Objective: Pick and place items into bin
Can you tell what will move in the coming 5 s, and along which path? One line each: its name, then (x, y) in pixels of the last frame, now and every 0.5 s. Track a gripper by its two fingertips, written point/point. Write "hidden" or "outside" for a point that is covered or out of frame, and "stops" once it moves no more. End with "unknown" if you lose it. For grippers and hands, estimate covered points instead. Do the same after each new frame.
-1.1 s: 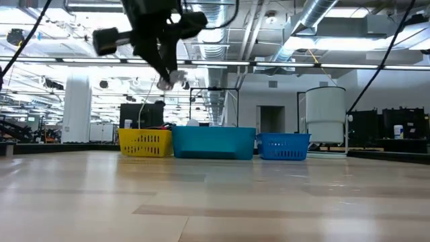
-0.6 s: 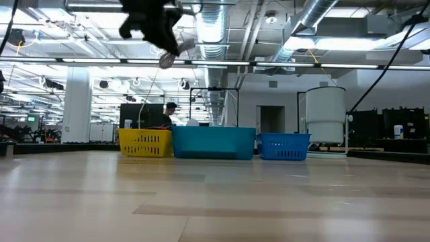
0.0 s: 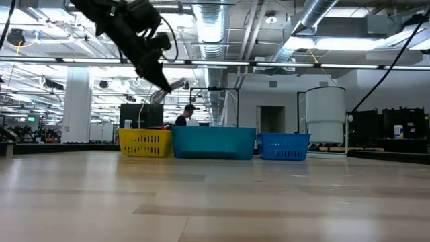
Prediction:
crushed clear plastic bottle: (167, 91) (158, 108) (153, 125) (150, 134) stops
robot's left gripper: (171, 89)/(171, 89) (162, 109)/(162, 109) (156, 115)/(158, 115) (158, 108)/(161, 105) (141, 21)/(143, 12) (127, 18)/(125, 6) (125, 26)/(121, 13) (120, 18)/(113, 5) (119, 27)/(112, 15) (108, 70)/(100, 63) (84, 105)/(74, 102)
robot's right gripper: outside outside outside outside outside outside outside outside outside outside/(399, 11) outside/(399, 12)

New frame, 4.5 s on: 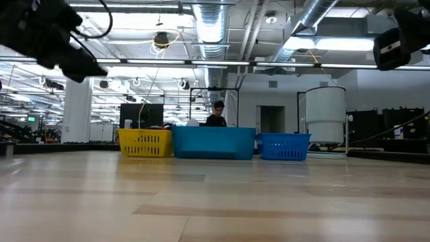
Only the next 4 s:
robot's left gripper: (108, 70)/(100, 63) (84, 105)/(74, 102) (82, 89)/(72, 83) stops

